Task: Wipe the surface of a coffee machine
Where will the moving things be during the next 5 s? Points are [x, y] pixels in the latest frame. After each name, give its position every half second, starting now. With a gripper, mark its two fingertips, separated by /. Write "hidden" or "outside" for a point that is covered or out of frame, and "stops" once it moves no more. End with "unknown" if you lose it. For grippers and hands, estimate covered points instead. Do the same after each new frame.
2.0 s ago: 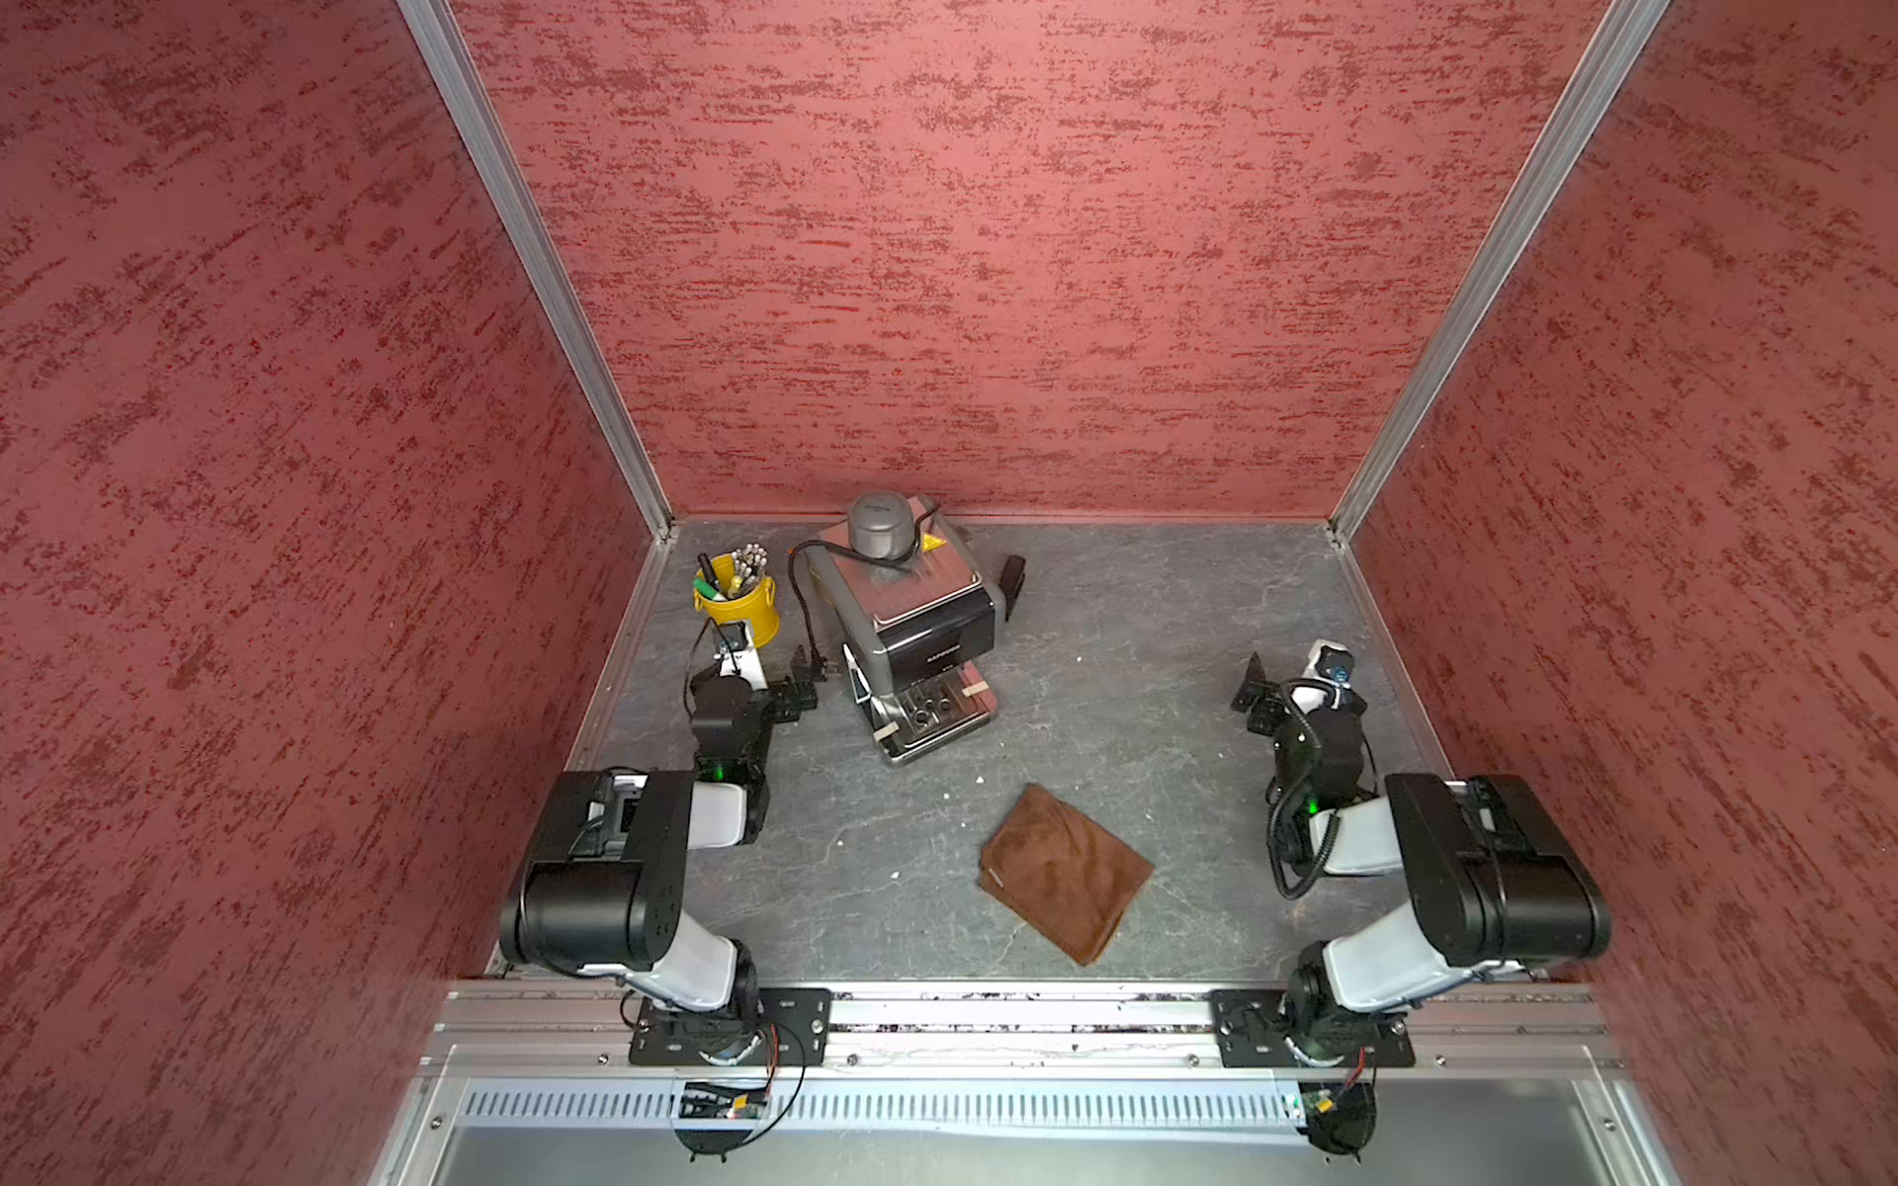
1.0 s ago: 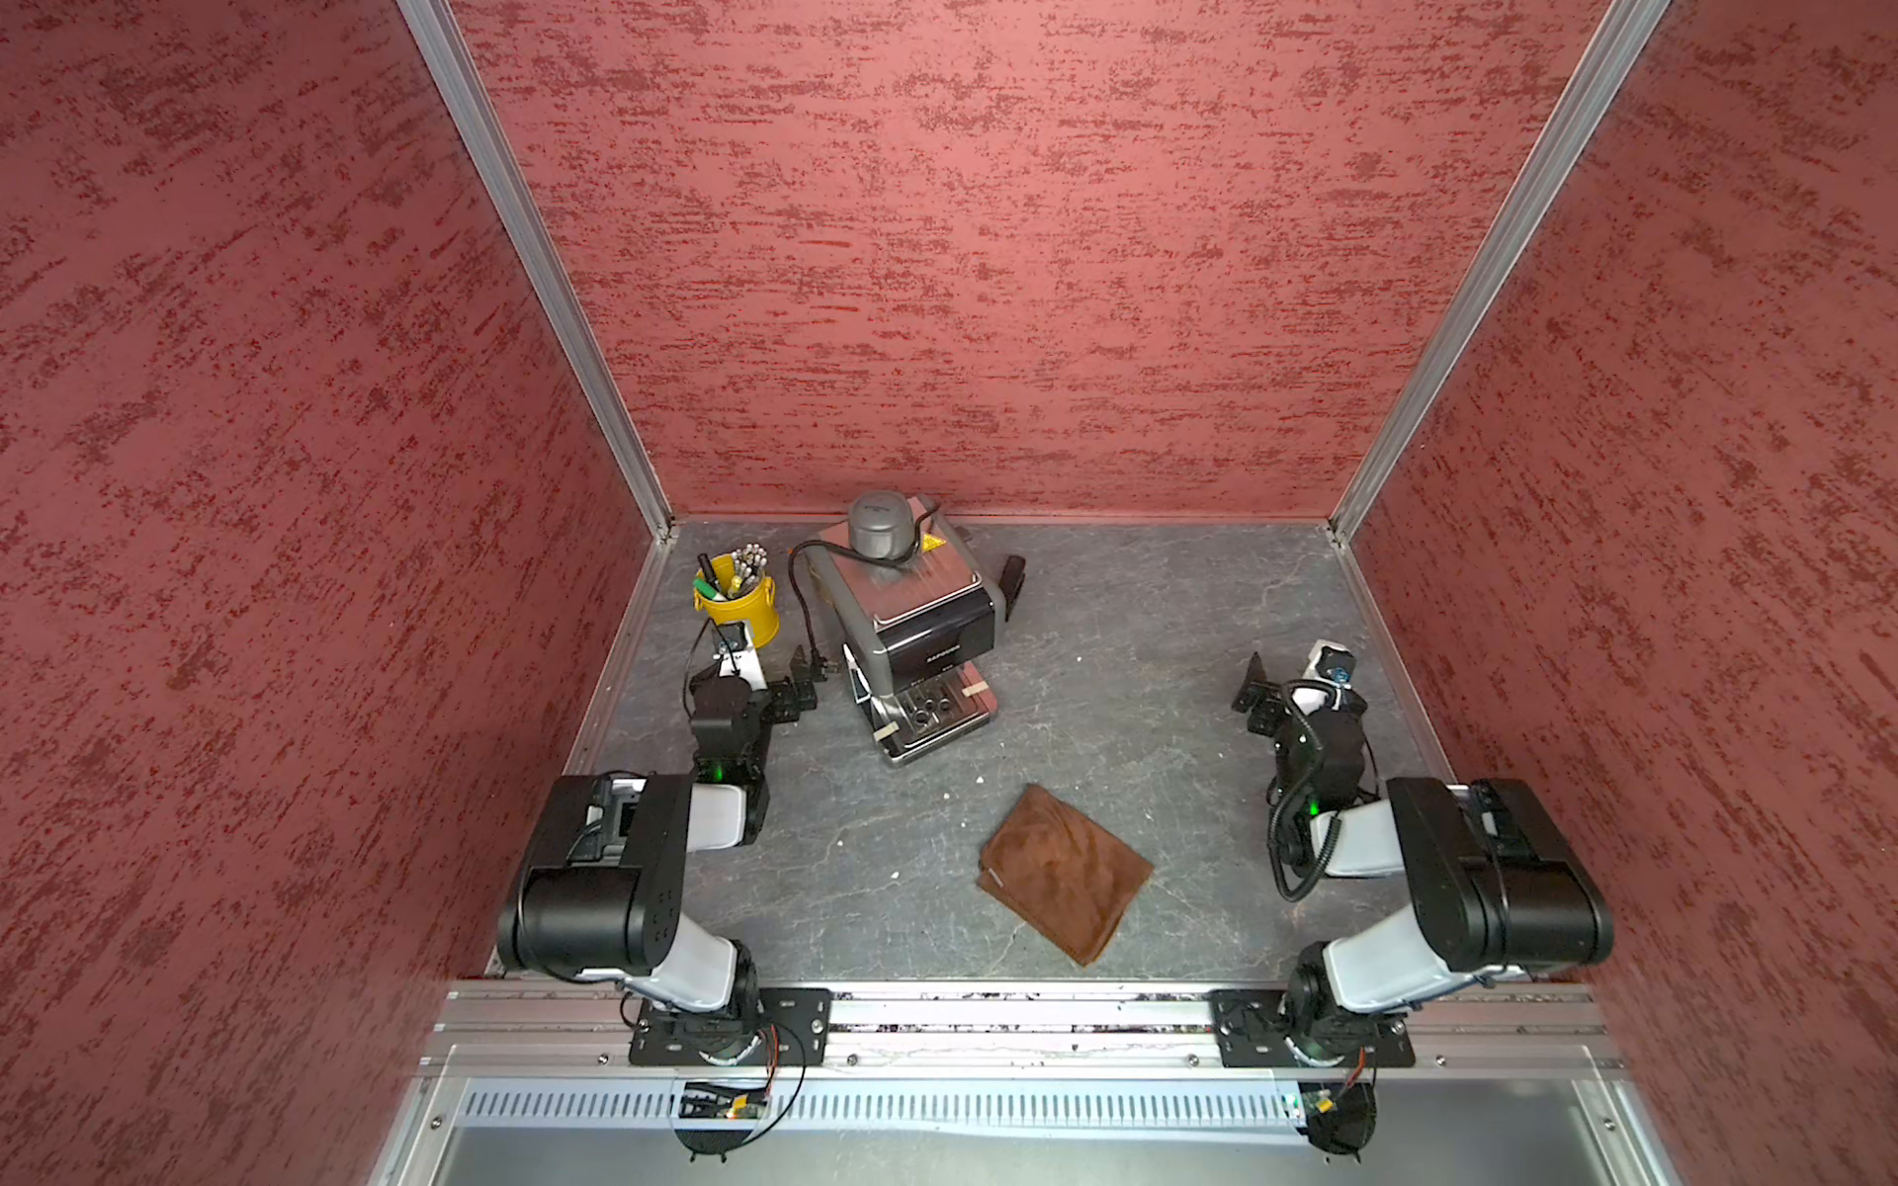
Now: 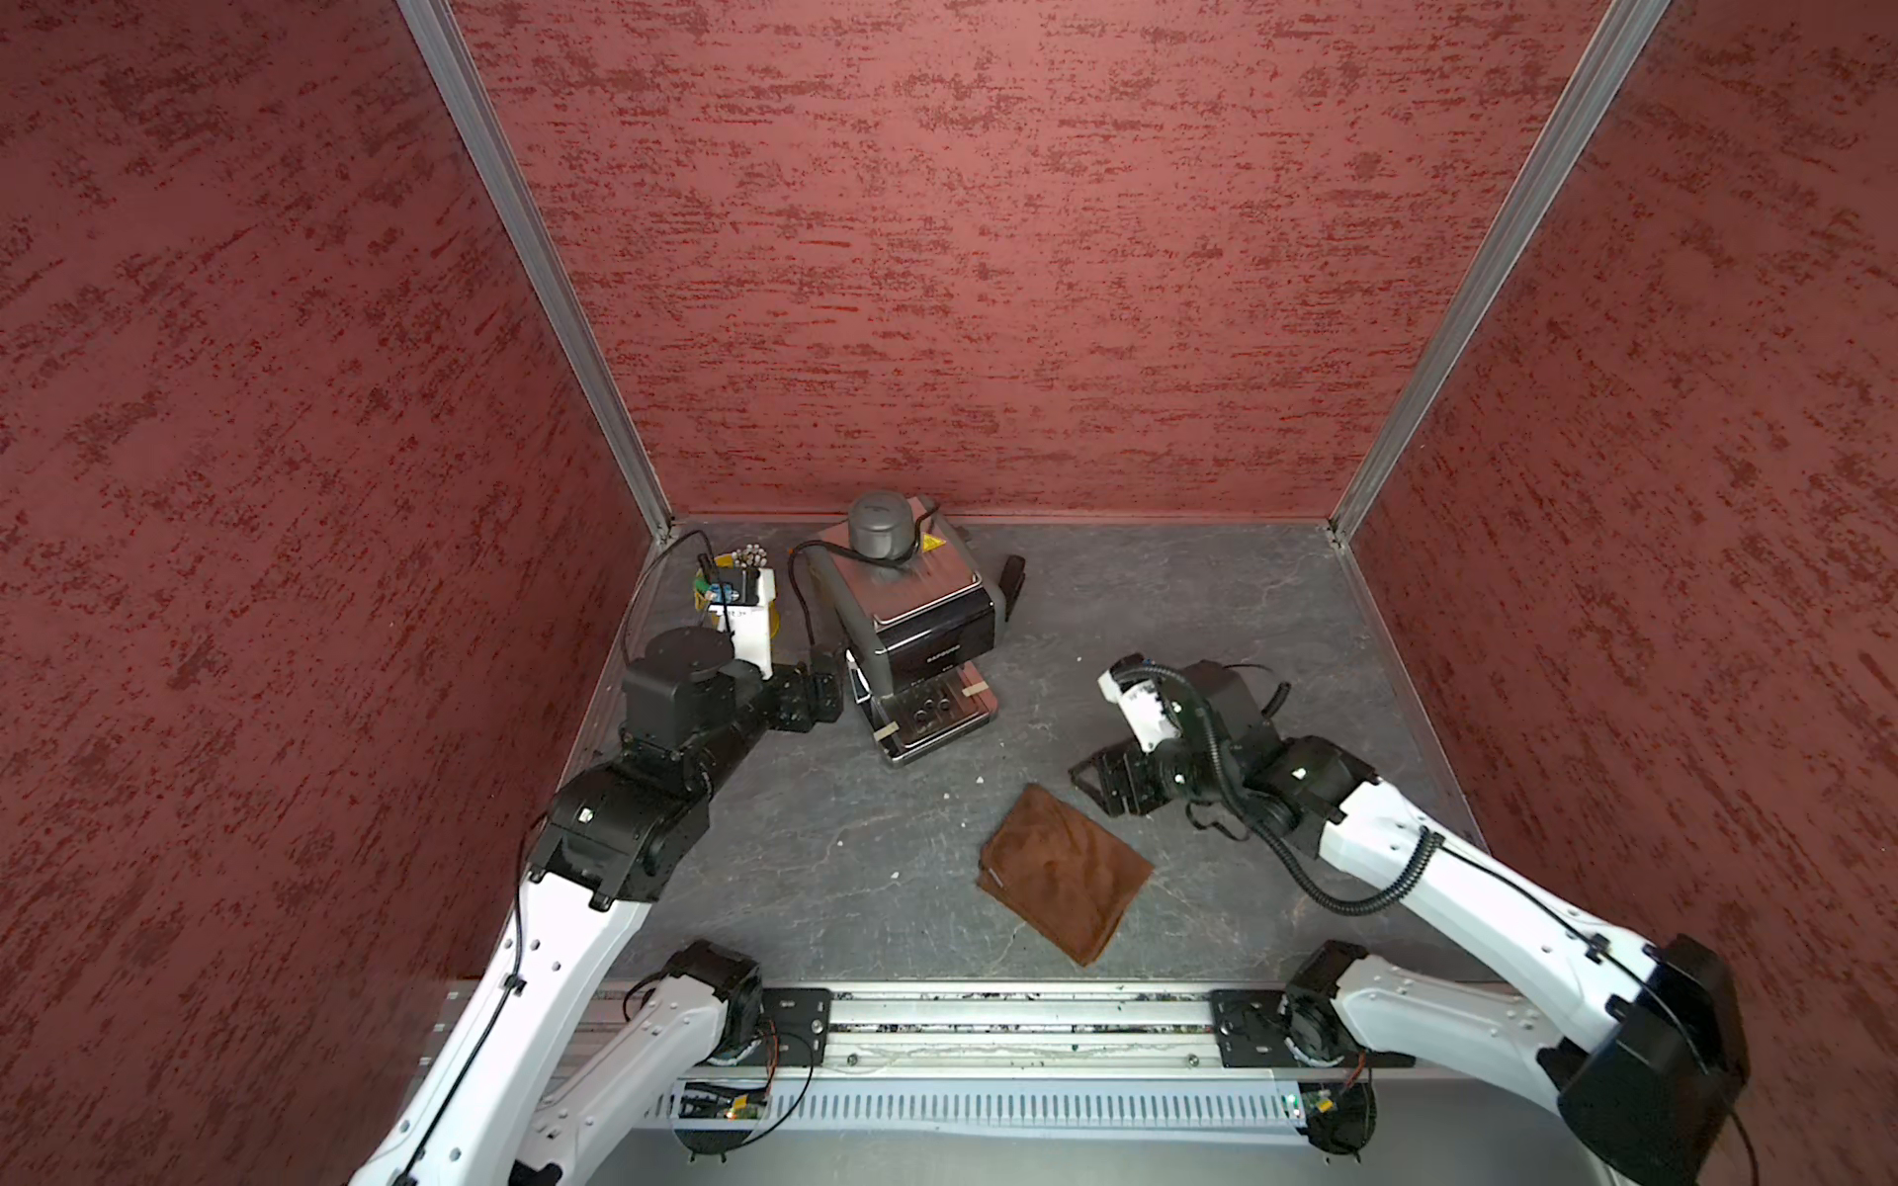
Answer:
brown cloth: [1062, 872] [1062, 872] [1059, 874] [1052, 872] [1052, 872] [1060, 786] [1032, 605] [949, 536] [878, 526] [880, 515] [916, 495]
robot's left gripper: [766, 636]/[844, 642] [807, 646]/[879, 654] [803, 648]/[876, 654] [800, 651]/[873, 656] [800, 649]/[873, 655] [806, 587]/[877, 581] [813, 559]/[876, 543] [779, 582]/[830, 560] stops
robot's right gripper: [1070, 778]/[1114, 758] [1056, 869]/[1095, 846] [1047, 883]/[1085, 856] [1040, 874]/[1064, 858] [1052, 866]/[1054, 865] [1069, 780]/[1072, 780] [1057, 597]/[1060, 596] [962, 521]/[964, 520] [891, 528]/[894, 527] [902, 502]/[905, 501] [938, 495]/[940, 494]

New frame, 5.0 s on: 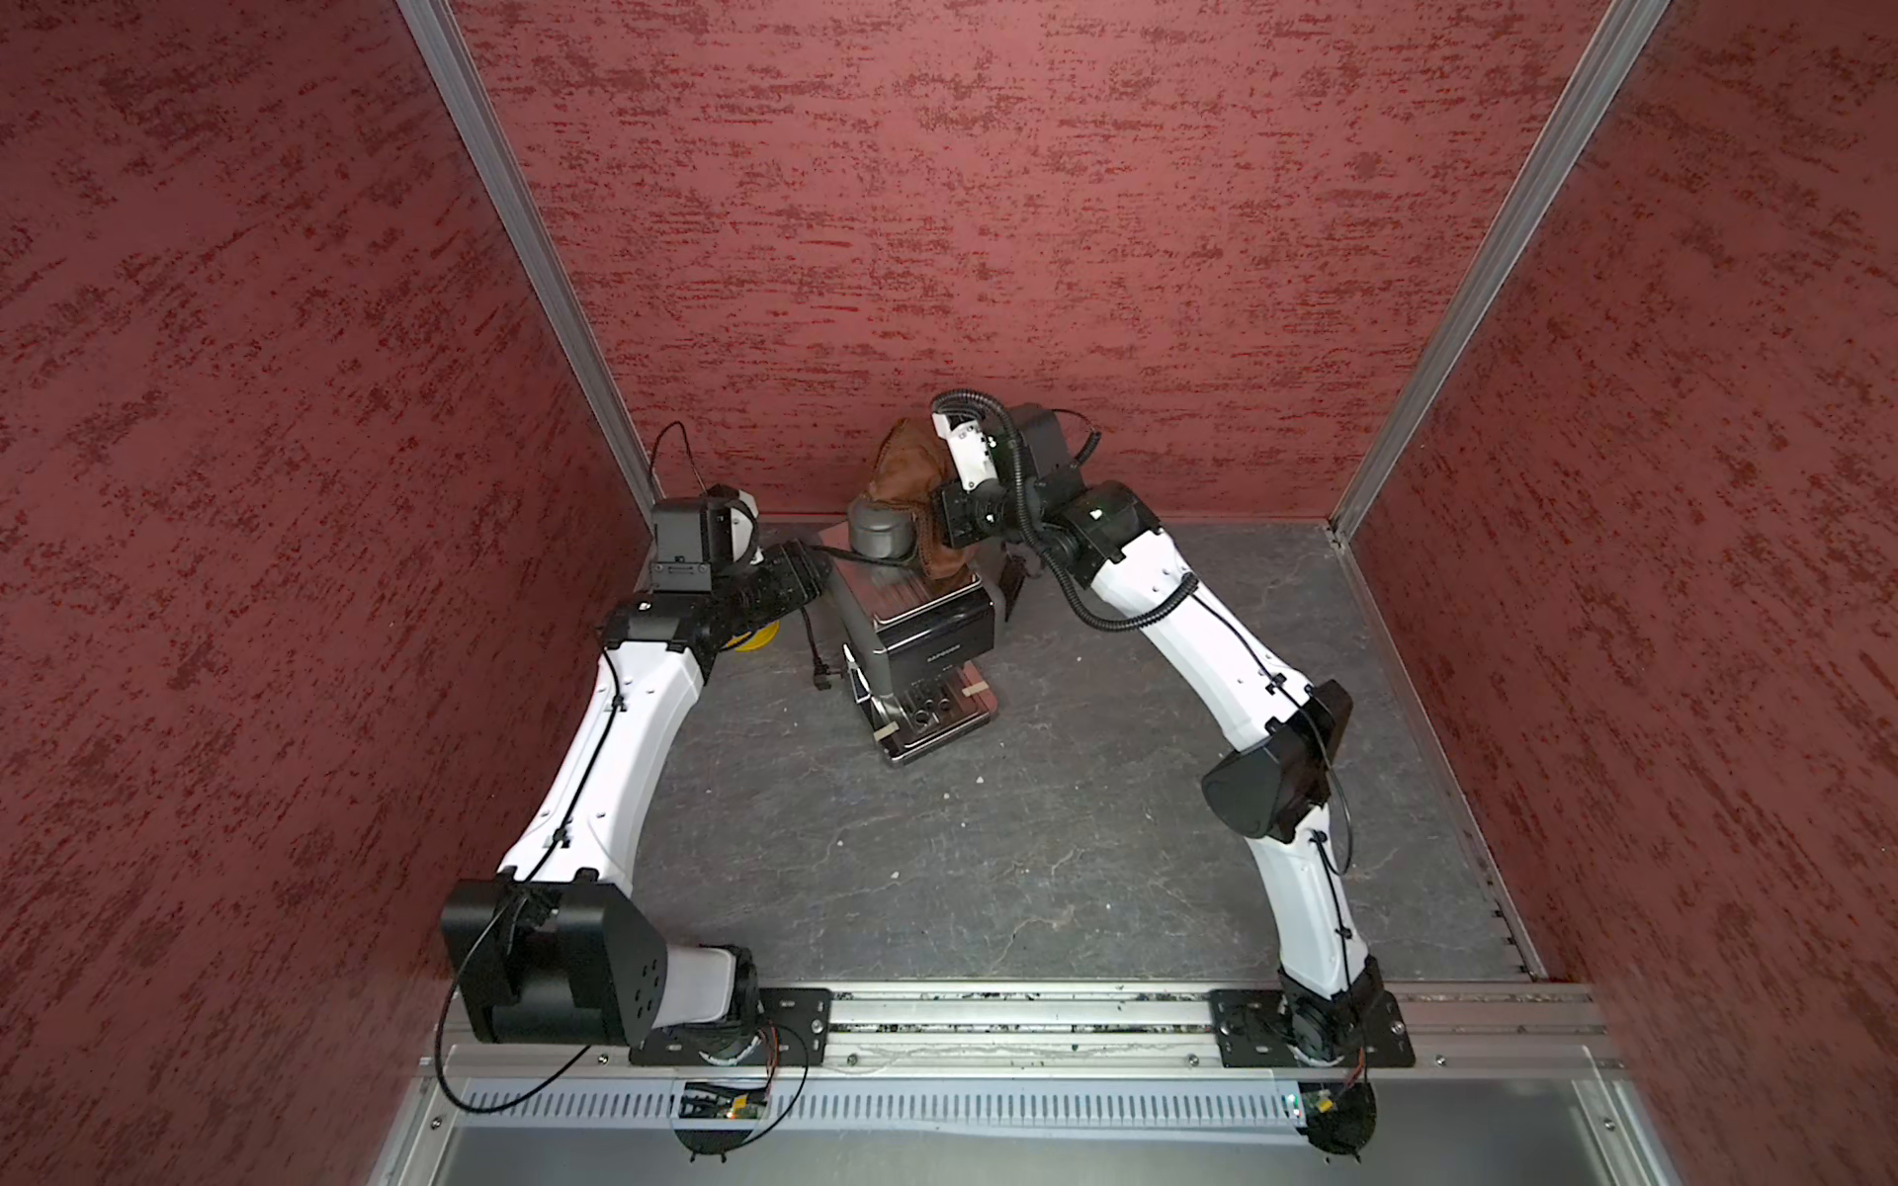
brown cloth: [916, 495] [953, 517] [961, 531] [961, 542] [957, 553] [947, 566] [940, 572] [965, 553] [974, 556] [987, 604] [989, 637]
robot's left gripper: [790, 585]/[828, 564] [799, 581]/[833, 558] [814, 576]/[846, 552] stops
robot's right gripper: [938, 495]/[940, 494] [964, 533]/[967, 533] [978, 551]/[980, 551] [970, 557]/[972, 557] [960, 569]/[961, 569] [953, 585]/[954, 585] [954, 585]/[956, 585] [973, 563]/[974, 563] [975, 568]/[977, 568] [971, 616]/[972, 616] [971, 656]/[973, 657]

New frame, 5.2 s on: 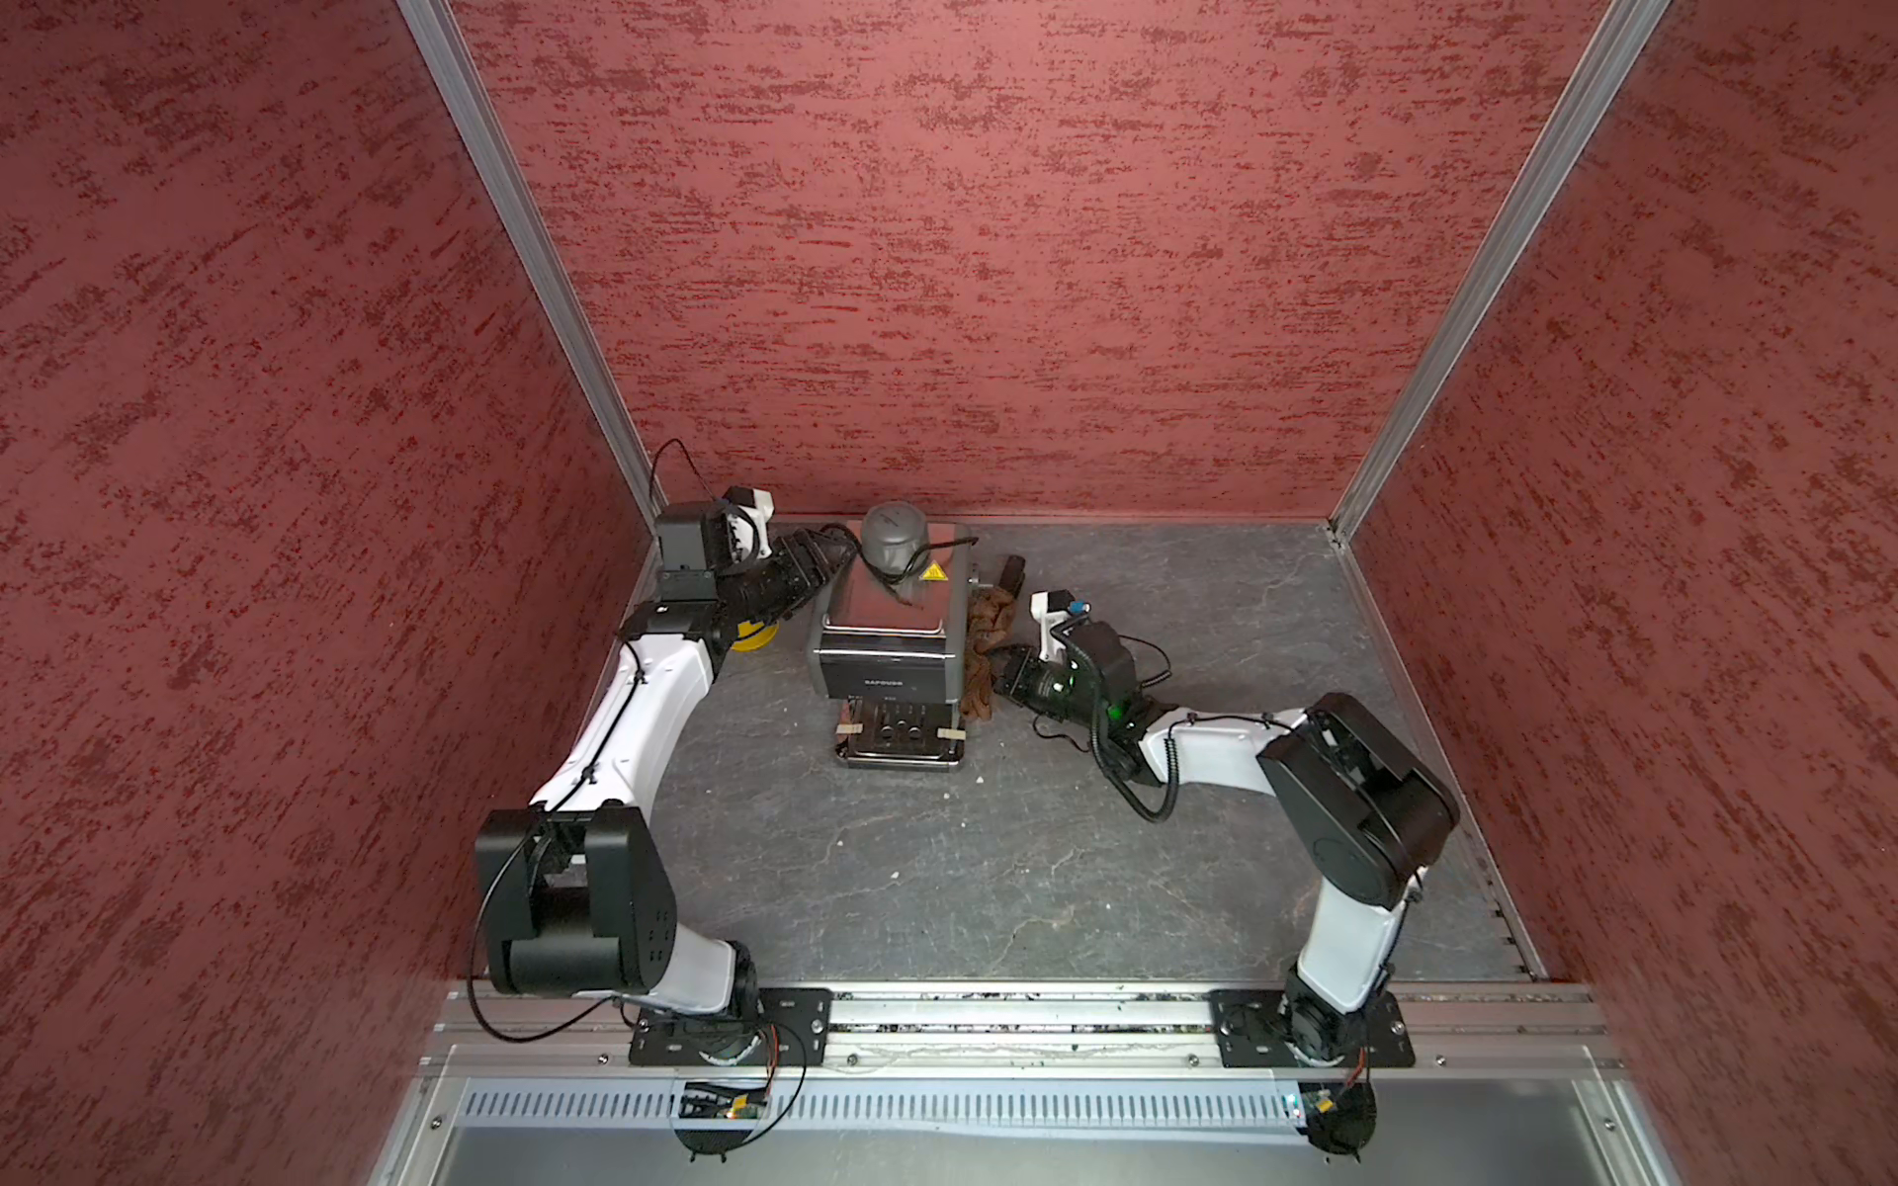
brown cloth: [988, 646] [995, 614] [992, 625] [994, 624] [995, 646] [986, 695] [977, 723] [983, 678] [992, 644] [999, 626] [993, 642]
robot's right gripper: [974, 653]/[976, 654] [984, 616]/[985, 617] [979, 647]/[981, 648] [982, 613]/[983, 614] [977, 663]/[978, 664] [974, 716]/[975, 717] [962, 722]/[963, 724] [965, 677]/[966, 678] [977, 643]/[978, 644] [985, 613]/[986, 614] [970, 656]/[971, 657]

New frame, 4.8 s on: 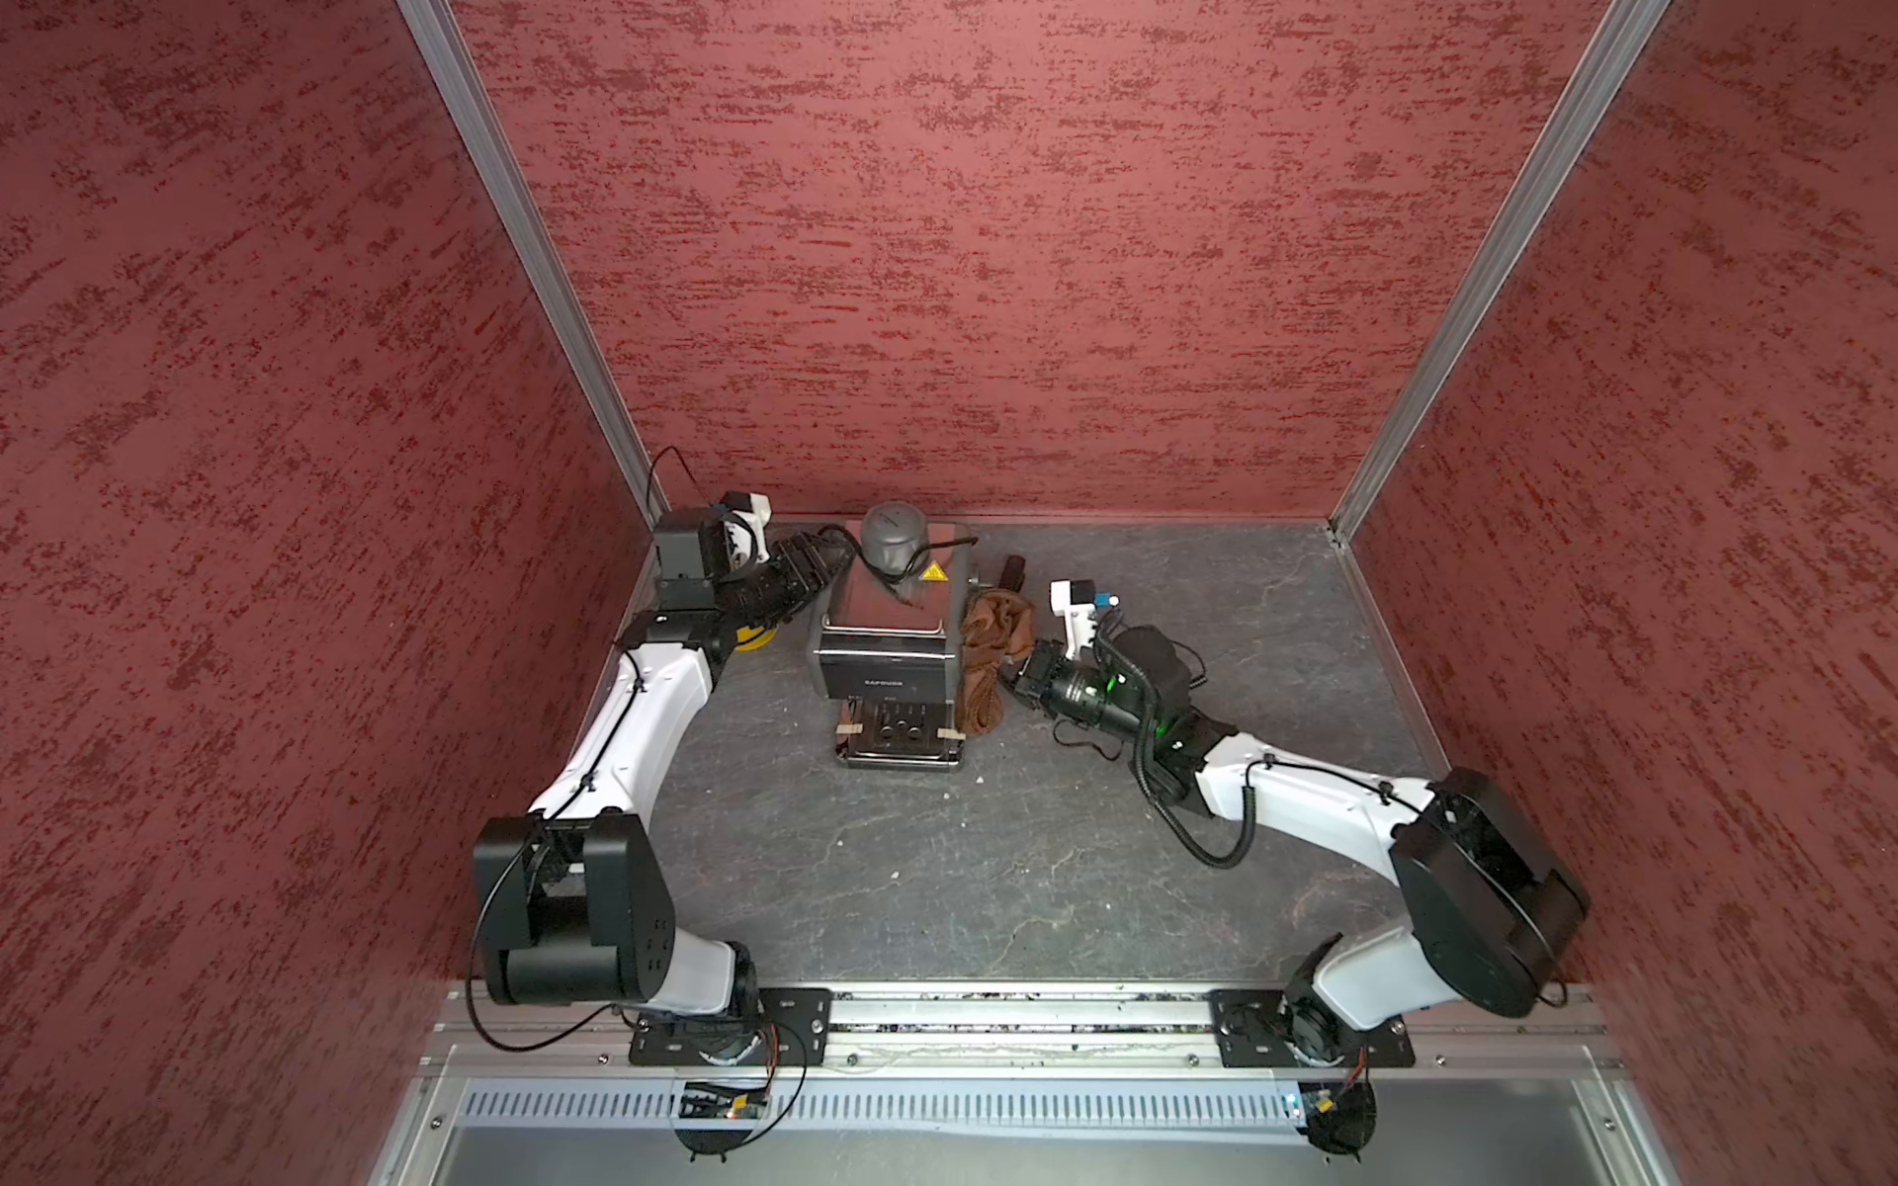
brown cloth: [996, 652] [988, 626] [988, 590] [992, 617] [991, 608] [987, 593] [985, 597] [985, 604] [987, 620] stops
robot's right gripper: [974, 650]/[974, 651] [965, 622]/[966, 623] [969, 584]/[970, 585] [970, 619]/[971, 620] [965, 608]/[966, 609] [965, 586]/[966, 586] [962, 595]/[963, 595] [960, 599]/[961, 599] [960, 622]/[961, 622] stops

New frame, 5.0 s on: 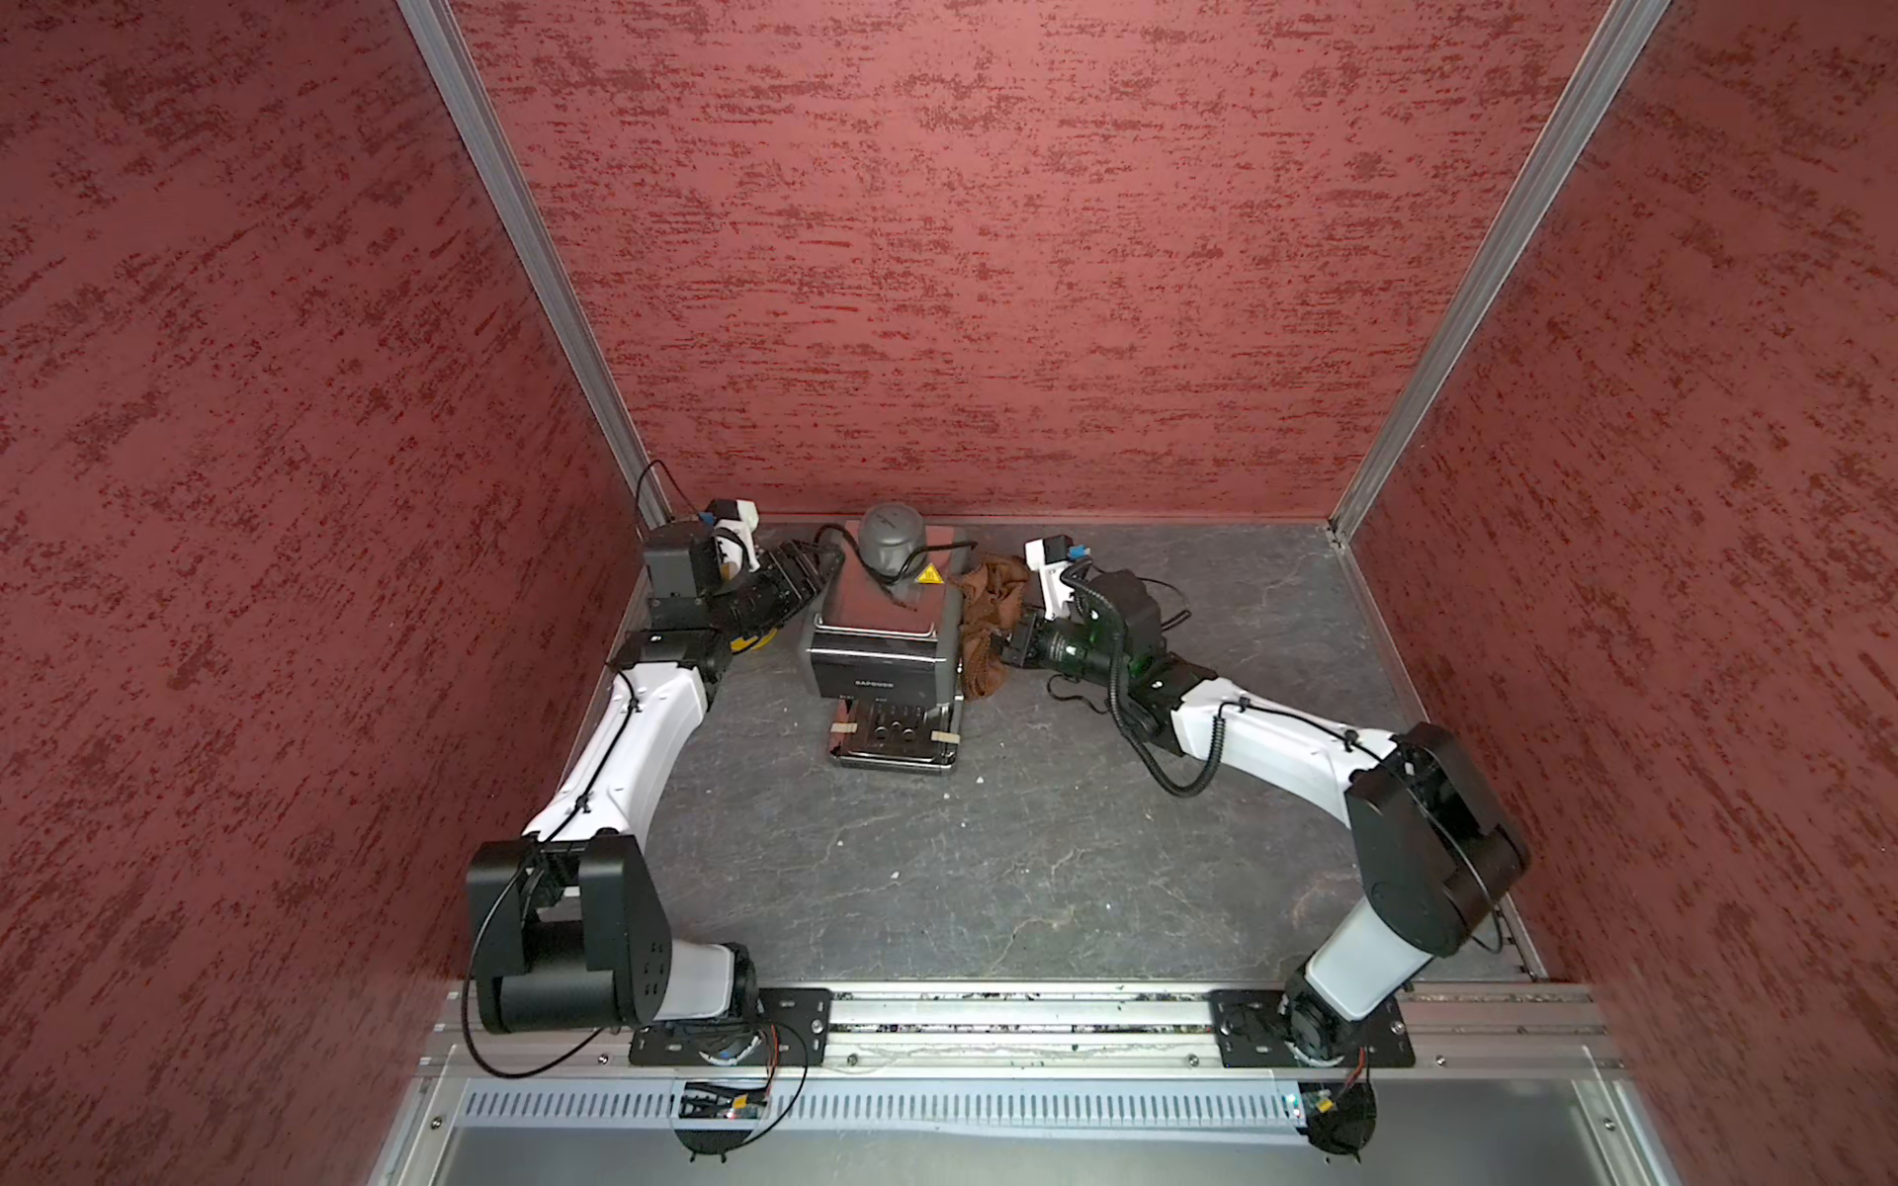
brown cloth: [993, 620] [991, 602] [992, 595] [995, 594] [1001, 590] [1005, 597] [1005, 617] [1005, 621] [996, 689] [985, 703] [976, 694]
robot's right gripper: [968, 618]/[969, 618] [969, 595]/[970, 595] [972, 597]/[974, 597] [972, 620]/[974, 620] [974, 555]/[976, 555] [996, 625]/[998, 626] [978, 617]/[979, 617] [976, 629]/[977, 629] [968, 689]/[969, 690] [962, 688]/[963, 689] [958, 675]/[958, 676]

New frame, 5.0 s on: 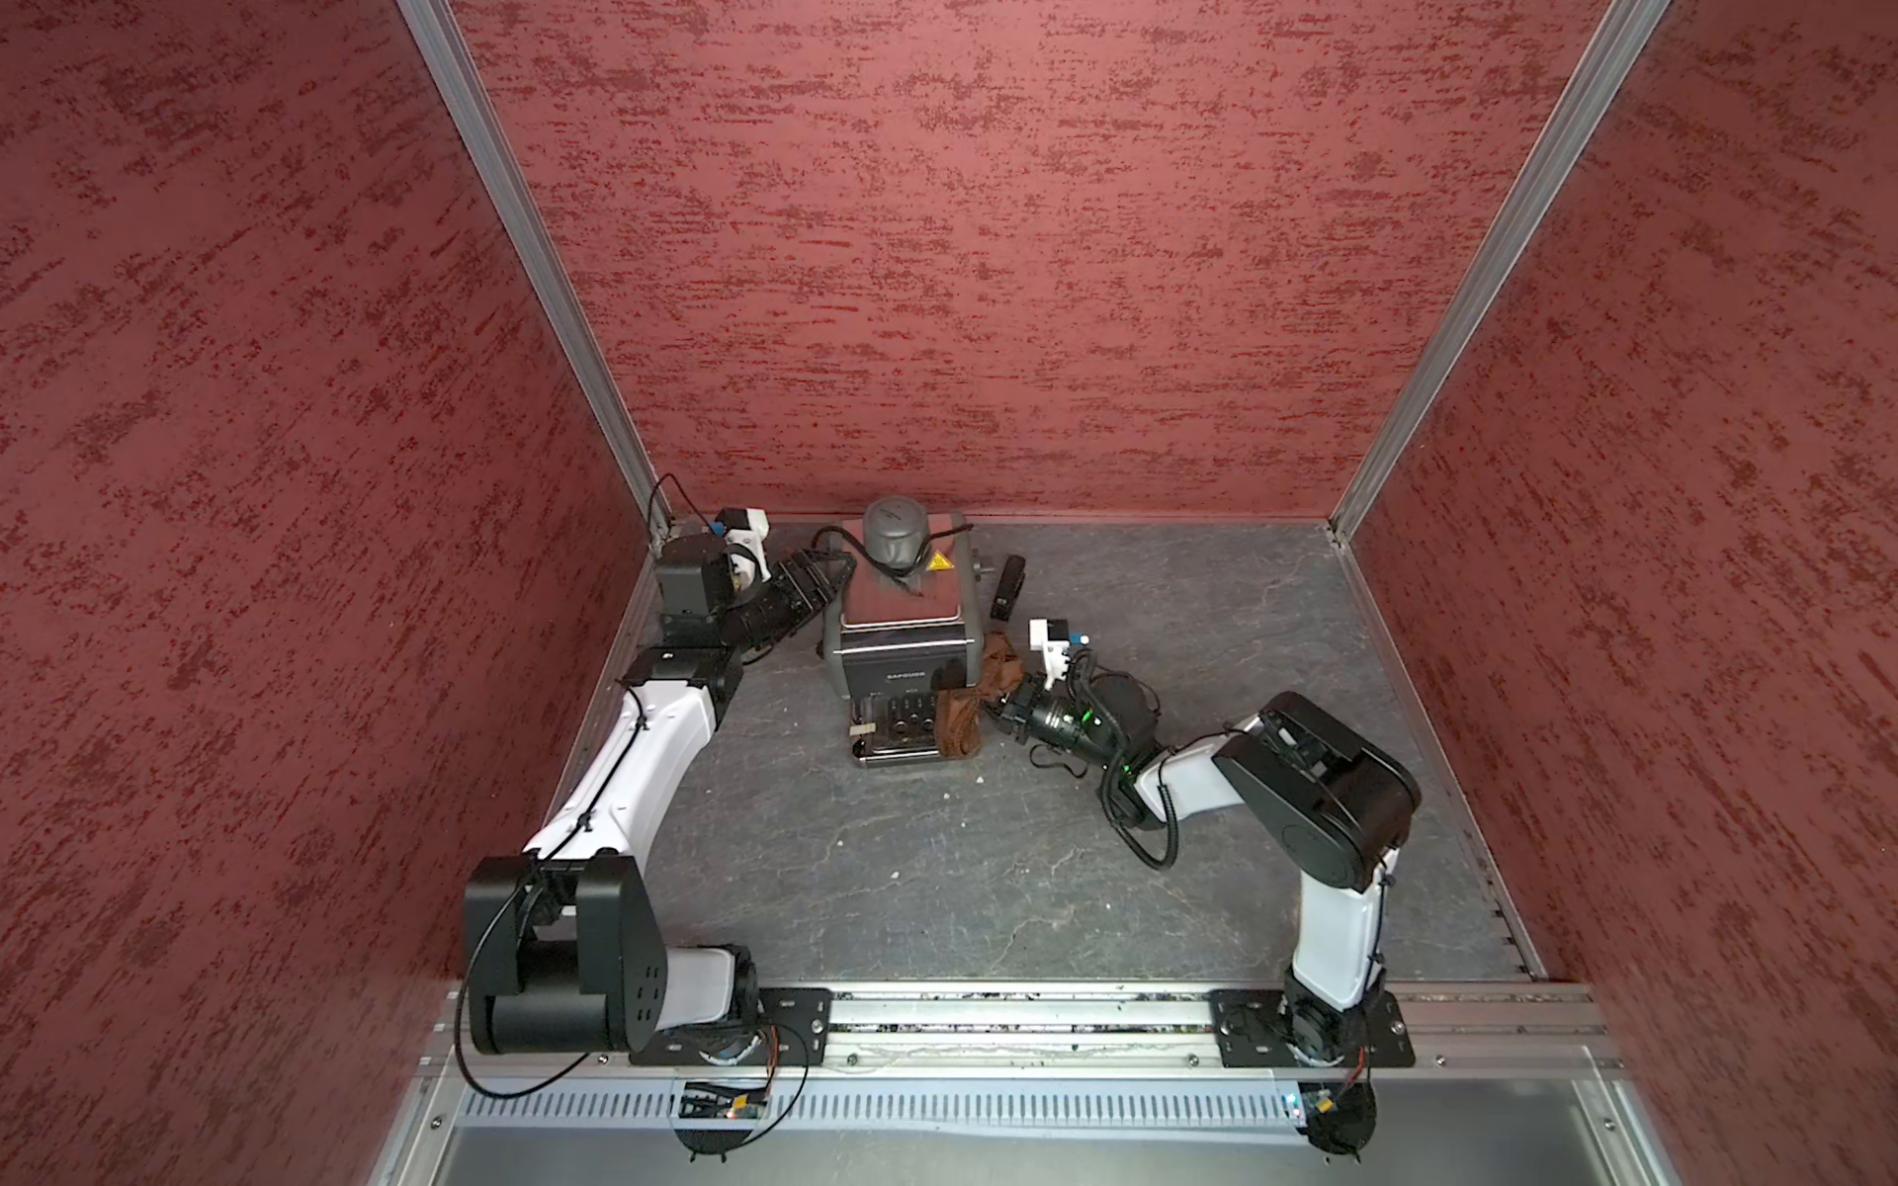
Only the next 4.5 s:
brown cloth: [976, 694] [940, 718] [916, 723] [918, 731] [922, 739] [922, 740] [915, 737] [907, 735] [898, 735] [929, 732]
robot's right gripper: [958, 675]/[958, 676] [929, 680]/[929, 681] [910, 679]/[909, 680] [892, 681]/[892, 682] [920, 713]/[920, 715] [940, 708]/[941, 709] [936, 711]/[937, 712] [913, 708]/[914, 710] [902, 698]/[903, 700] [946, 718]/[947, 720]

